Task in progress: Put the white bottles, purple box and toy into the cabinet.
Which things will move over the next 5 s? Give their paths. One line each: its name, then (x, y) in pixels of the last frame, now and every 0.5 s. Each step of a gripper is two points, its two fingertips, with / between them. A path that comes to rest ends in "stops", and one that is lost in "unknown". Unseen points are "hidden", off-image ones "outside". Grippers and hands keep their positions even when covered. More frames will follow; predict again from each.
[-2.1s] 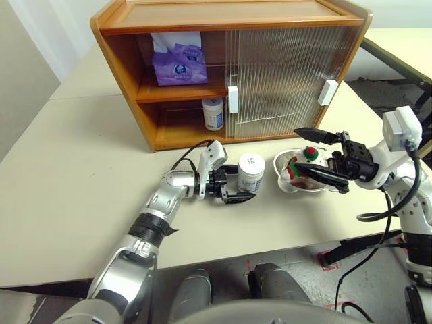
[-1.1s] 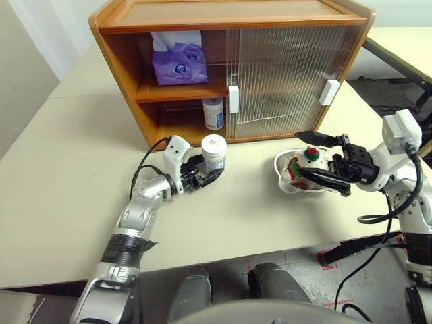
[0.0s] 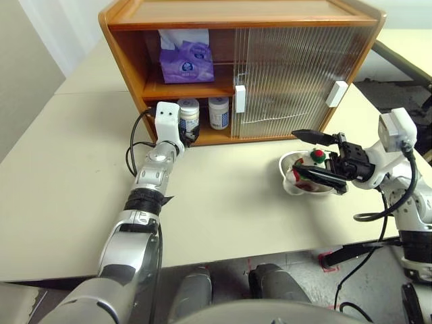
ribbed glass sliding door: (284, 83) (284, 83) (284, 83) (284, 83) (284, 83) (284, 83) (284, 83) (283, 83) (278, 84) (268, 84) (269, 85)
left gripper: (179, 122)/(199, 126) (178, 120)/(198, 124) (172, 119)/(202, 125) (169, 130)/(202, 135) (188, 129)/(215, 132) (225, 114)/(239, 116) (253, 101)/(257, 101) (247, 95)/(251, 96) (237, 95)/(242, 96) (226, 97)/(230, 98) (227, 101)/(231, 102)

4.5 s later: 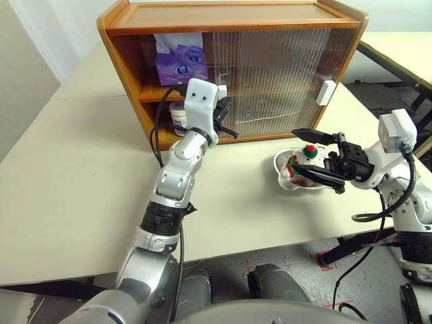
ribbed glass sliding door: (268, 84) (269, 85) (269, 85) (269, 85) (267, 84) (259, 85) (242, 85) (214, 86) (194, 87) (192, 87) (195, 86)
left gripper: (226, 97)/(230, 98) (227, 101)/(231, 102) (228, 106)/(232, 107) (235, 102)/(239, 103) (233, 96)/(238, 97) (222, 96)/(226, 97) (204, 96)/(209, 96) (177, 96)/(181, 96) (159, 101)/(163, 102) (151, 103)/(155, 104) (160, 115)/(175, 126)
right gripper: (292, 131)/(292, 165) (290, 131)/(291, 165) (289, 132)/(290, 165) (289, 131)/(289, 165) (290, 130)/(288, 163) (291, 128)/(288, 159) (290, 128)/(287, 159) (289, 124)/(287, 156) (288, 122)/(287, 155) (283, 122)/(282, 155) (308, 114)/(302, 140)

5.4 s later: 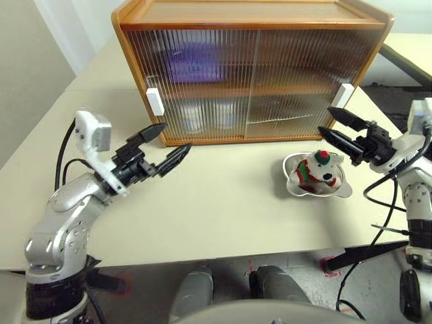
white bottle: (192, 117) (184, 117) (182, 118) stops
ribbed glass sliding door: (198, 86) (188, 86) (186, 86) (183, 86) stops
ribbed glass sliding door: (300, 84) (291, 83) (291, 83) (288, 82) (288, 82) (288, 82) (285, 81) (273, 82) (262, 82) (254, 82) (244, 83)
white plush dog in Christmas outfit: (317, 172) (311, 171) stops
left gripper: (167, 124)/(192, 143) (162, 132)/(182, 157) (161, 141)/(180, 171) (160, 155)/(175, 191) (160, 153)/(178, 186) (167, 159)/(183, 192) (176, 158)/(192, 192) (178, 157)/(194, 190) (178, 152)/(194, 184) (178, 144)/(196, 176) (177, 143)/(195, 176)
right gripper: (327, 108)/(318, 128) (360, 115)/(336, 119) (348, 107)/(336, 111) (344, 99)/(342, 101) (340, 92)/(337, 94) (343, 89)/(340, 91) (338, 90)/(335, 92) (325, 92)/(323, 95) (315, 89)/(313, 92) (306, 90)/(304, 92) (297, 88)/(294, 91)

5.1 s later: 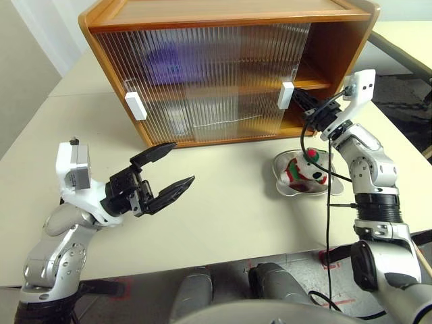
ribbed glass sliding door: (242, 83) (231, 83) (221, 84) (216, 84) (207, 84) (200, 84) (196, 84) stops
left gripper: (177, 143)/(195, 176) (177, 143)/(195, 177) (177, 143)/(195, 177) (176, 144)/(194, 178) (175, 146)/(193, 180) (174, 146)/(192, 181) (173, 146)/(191, 181) (173, 146)/(191, 180) (174, 144)/(192, 179) (175, 147)/(192, 182) (181, 153)/(194, 190)
right gripper: (295, 88)/(292, 90) (284, 88)/(282, 90) (276, 87)/(274, 90) (271, 87)/(269, 90) (262, 89)/(260, 92) (256, 90)/(254, 92) (253, 90)/(251, 92) (274, 96)/(270, 104) (308, 110)/(299, 130) (319, 129)/(315, 157) (309, 142)/(304, 171)

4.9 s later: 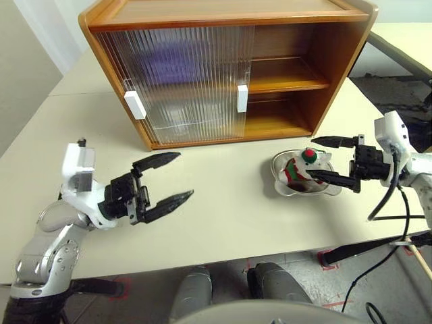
white bottle: (180, 119) (180, 119) (180, 119) (180, 119) (180, 119) (177, 118) (172, 118) (170, 117) (168, 118) (163, 119) (163, 119)
ribbed glass sliding door: (180, 86) (180, 86) (180, 86) (180, 86) (180, 86) (178, 86) (174, 86) (172, 86) (168, 86) (164, 86) (159, 86)
ribbed glass sliding door: (195, 84) (195, 84) (195, 84) (195, 84) (195, 84) (193, 84) (189, 84) (186, 84) (183, 84) (178, 84) (173, 84)
white plush dog in Christmas outfit: (308, 171) (308, 171) (304, 167) (305, 123) (306, 80) (302, 62) (296, 58) (291, 53) (289, 49) (283, 48) (272, 52)
left gripper: (181, 153)/(194, 190) (180, 151)/(194, 187) (176, 144)/(192, 180) (176, 144)/(191, 180) (176, 144)/(191, 180) (175, 145)/(191, 180) (174, 145)/(191, 180) (174, 145)/(191, 180) (175, 145)/(191, 180) stops
right gripper: (311, 140)/(305, 171) (305, 146)/(302, 167) (302, 147)/(303, 151) (311, 99)/(310, 104) (320, 51)/(318, 56) (318, 35)/(315, 39) (311, 30)/(308, 34) (308, 26)/(305, 30) (307, 22)/(305, 26) (303, 21)/(300, 25) (294, 28)/(283, 36)

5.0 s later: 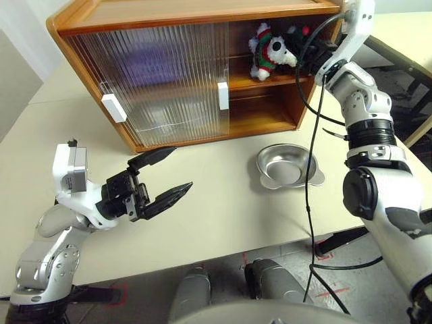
ribbed glass sliding door: (159, 86) (164, 86) (164, 86) (169, 84) stops
ribbed glass sliding door: (173, 84) (178, 84) (178, 84) (182, 83) stops
white plush dog in Christmas outfit: (272, 52) (277, 59) (278, 59) (282, 60) (284, 61) (285, 62) (285, 62) (282, 63) (281, 62) (282, 61) (284, 59)
right gripper: (294, 28)/(283, 36) (299, 28)/(276, 32) (304, 28)/(277, 35) (309, 28)/(283, 39) (309, 34)/(286, 51) (309, 44)/(290, 65) (302, 60)/(299, 65) (302, 73)/(300, 76) (296, 74)/(294, 77) (295, 62)/(293, 65) (300, 57)/(298, 60)

